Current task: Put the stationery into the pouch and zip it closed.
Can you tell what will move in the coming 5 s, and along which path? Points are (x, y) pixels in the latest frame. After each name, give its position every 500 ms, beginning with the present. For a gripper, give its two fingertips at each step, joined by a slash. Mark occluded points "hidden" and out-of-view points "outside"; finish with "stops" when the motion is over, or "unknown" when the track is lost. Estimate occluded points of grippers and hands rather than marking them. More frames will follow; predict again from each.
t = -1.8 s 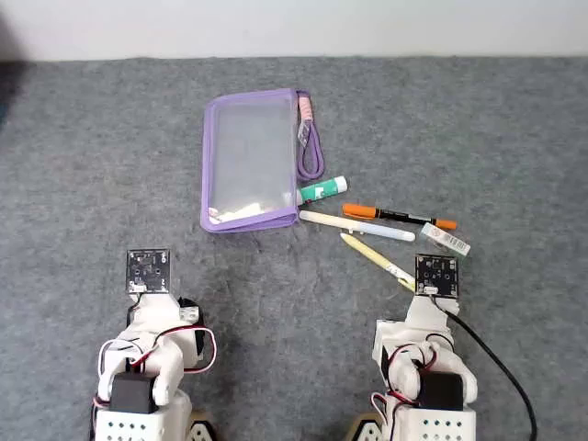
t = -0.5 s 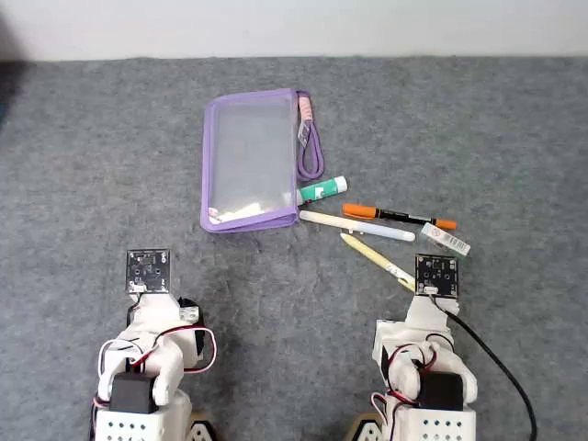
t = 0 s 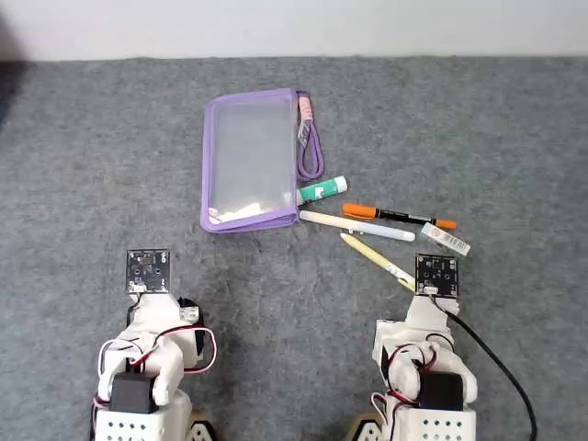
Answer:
translucent purple zipper pouch: (250, 160) (250, 160) (250, 160) (250, 160) (250, 160) (250, 160) (249, 160) (248, 163) (246, 174) (248, 192) (253, 209)
green and white glue stick: (317, 192) (317, 192) (317, 192) (317, 192) (317, 192) (317, 192) (317, 192) (317, 194) (317, 200) (318, 205) (319, 207)
right gripper: (412, 317)/(404, 317) (404, 317)/(397, 317) (400, 317)/(392, 317) (403, 274)/(395, 273) (415, 251)/(398, 251) (359, 181)/(335, 184) (337, 159)/(310, 163) (322, 154)/(307, 157) (316, 162)/(309, 164) (328, 201)/(321, 203) (349, 259)/(343, 262)

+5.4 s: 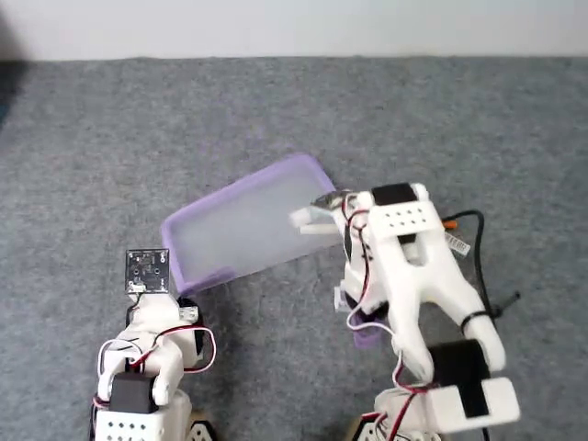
translucent purple zipper pouch: (257, 223) (259, 225) (259, 225) (258, 225) (250, 225) (234, 229) (217, 234) (200, 239) (193, 241) (173, 230) (181, 224)
left gripper: (171, 298)/(178, 298) (171, 298)/(178, 298) (171, 298)/(178, 298) (171, 298)/(178, 298) (171, 298)/(178, 298) (172, 298)/(180, 298) (174, 298)/(181, 298) (175, 298)/(183, 298) (193, 299)/(200, 300) (139, 249)/(145, 248) (134, 242)/(180, 240)
right gripper: (367, 306)/(360, 310) (372, 293)/(356, 301) (374, 267)/(346, 282) (360, 255)/(333, 277) (348, 256)/(337, 265) (330, 257)/(323, 264) (310, 258)/(303, 265) (290, 259)/(284, 266) (280, 260)/(274, 267) (262, 251)/(256, 258) (234, 233)/(228, 241)

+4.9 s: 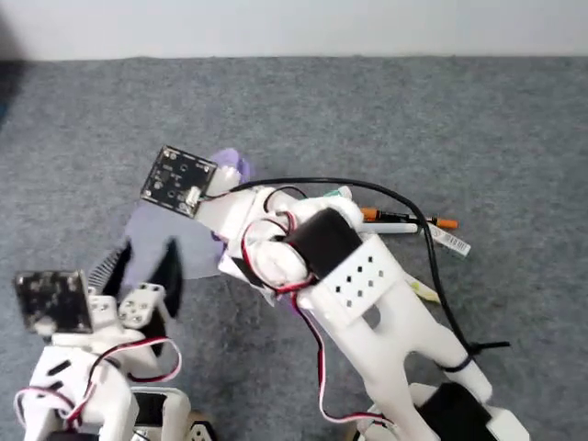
translucent purple zipper pouch: (182, 224) (174, 227) (173, 233) (172, 239) (171, 241) (169, 237) (176, 234) (183, 233) (188, 234) (190, 236) (192, 237)
left gripper: (129, 238)/(174, 236) (167, 265)/(219, 264) (164, 264)/(217, 260) (156, 261)/(208, 253) (149, 265)/(201, 250) (135, 265)/(176, 254) (136, 266)/(149, 262) stops
right gripper: (235, 233)/(230, 241) (225, 233)/(220, 241) (221, 240)/(216, 248) (219, 246)/(214, 255) (219, 246)/(214, 255) (223, 245)/(218, 253) (233, 240)/(228, 249) (271, 209)/(265, 217) (318, 183)/(312, 191) (349, 183)/(343, 190) (364, 204)/(356, 212)

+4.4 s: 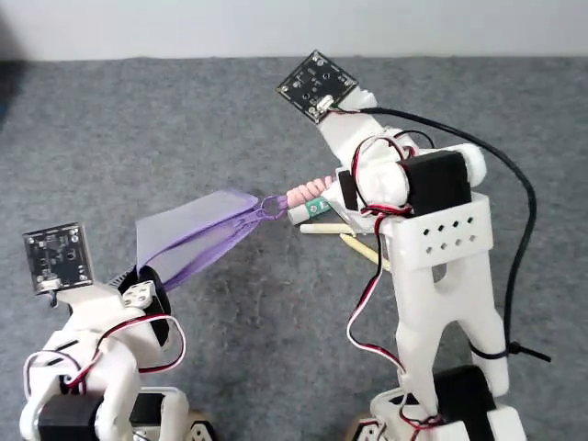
translucent purple zipper pouch: (190, 236) (191, 237) (192, 238) (193, 239) (193, 239) (193, 239) (193, 239) (193, 239) (193, 239) (200, 243) (216, 241)
yellow pen: (393, 269) (393, 269) (393, 269) (393, 269) (393, 269) (393, 269) hidden (384, 284) (367, 304) (319, 273) (238, 227)
left gripper: (137, 267)/(146, 266) (137, 267)/(146, 266) (136, 267)/(145, 266) (136, 267)/(145, 266) (136, 267)/(145, 266) (136, 267)/(145, 266) (136, 267)/(145, 266) (136, 267)/(145, 266) (136, 267)/(145, 266) (142, 267)/(151, 265) (157, 258)/(165, 256)
right gripper: (345, 177)/(339, 185) (360, 199)/(353, 206) (375, 220)/(367, 228) (383, 233)/(373, 244) (382, 235)/(367, 253) (380, 237)/(361, 261) (376, 240)/(356, 262) (367, 250)/(355, 263) (354, 262)/(345, 269) (323, 234)/(307, 237) (245, 198)/(223, 205)

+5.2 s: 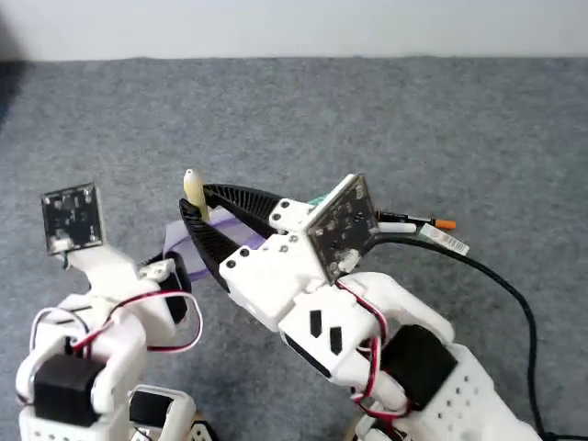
translucent purple zipper pouch: (224, 239) (225, 237) (226, 235) (227, 232) (229, 230) (230, 227) (230, 227) (230, 228) (228, 232) (228, 230) (234, 218)
yellow pen: (201, 216) (205, 227) (210, 238) (212, 244) (213, 242) (213, 240) (213, 240) (213, 240) (213, 243) (213, 244) hidden
eraser with barcode sleeve: (446, 240) hidden hidden hidden hidden hidden hidden (433, 240) (397, 268) (289, 215) (245, 204)
left gripper: (164, 253)/(173, 251) (165, 251)/(174, 248) (166, 248)/(175, 246) (167, 245)/(176, 243) (168, 241)/(177, 238) (169, 237)/(178, 234) (169, 237)/(178, 235) (169, 238)/(178, 235) (170, 248)/(179, 245) (173, 253)/(183, 250) (180, 237)/(190, 234)
right gripper: (203, 188)/(182, 199) (283, 203)/(261, 212) (363, 217)/(340, 224) (417, 226)/(392, 231) (430, 225)/(407, 229) (444, 224)/(421, 227) (439, 226)/(418, 243) (435, 230)/(417, 240) (405, 245)/(386, 250) (298, 202)/(273, 211) (252, 191)/(227, 203)

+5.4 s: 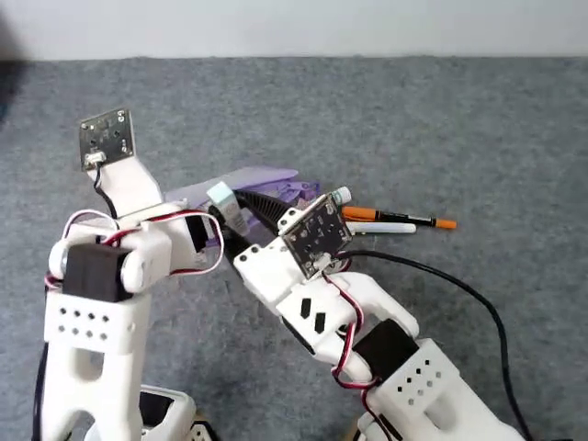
translucent purple zipper pouch: (241, 205) (239, 201) (238, 197) (239, 197) (243, 202) (243, 202) (241, 199) (242, 200) (237, 190) (230, 167) (221, 161)
eraser with barcode sleeve: (228, 209) (227, 203) (226, 197) (232, 194) (248, 198) (239, 201) (229, 200) (227, 210) hidden hidden hidden
left gripper: (187, 218)/(197, 215) (189, 216)/(198, 213) (191, 214)/(200, 211) (194, 214)/(203, 211) (198, 215)/(207, 212) (198, 215)/(207, 212) (196, 214)/(205, 212) (197, 214)/(207, 211) (190, 199)/(200, 196) (178, 158)/(187, 154) (165, 166)/(174, 163)
right gripper: (233, 192)/(210, 206) (231, 185)/(209, 199) (229, 177)/(208, 192) (240, 171)/(217, 189) (271, 165)/(239, 193) (261, 197)/(246, 207) (251, 207)/(243, 210) (288, 214)/(281, 217) (359, 218)/(351, 219) (384, 217)/(376, 219) (383, 221)/(375, 223)

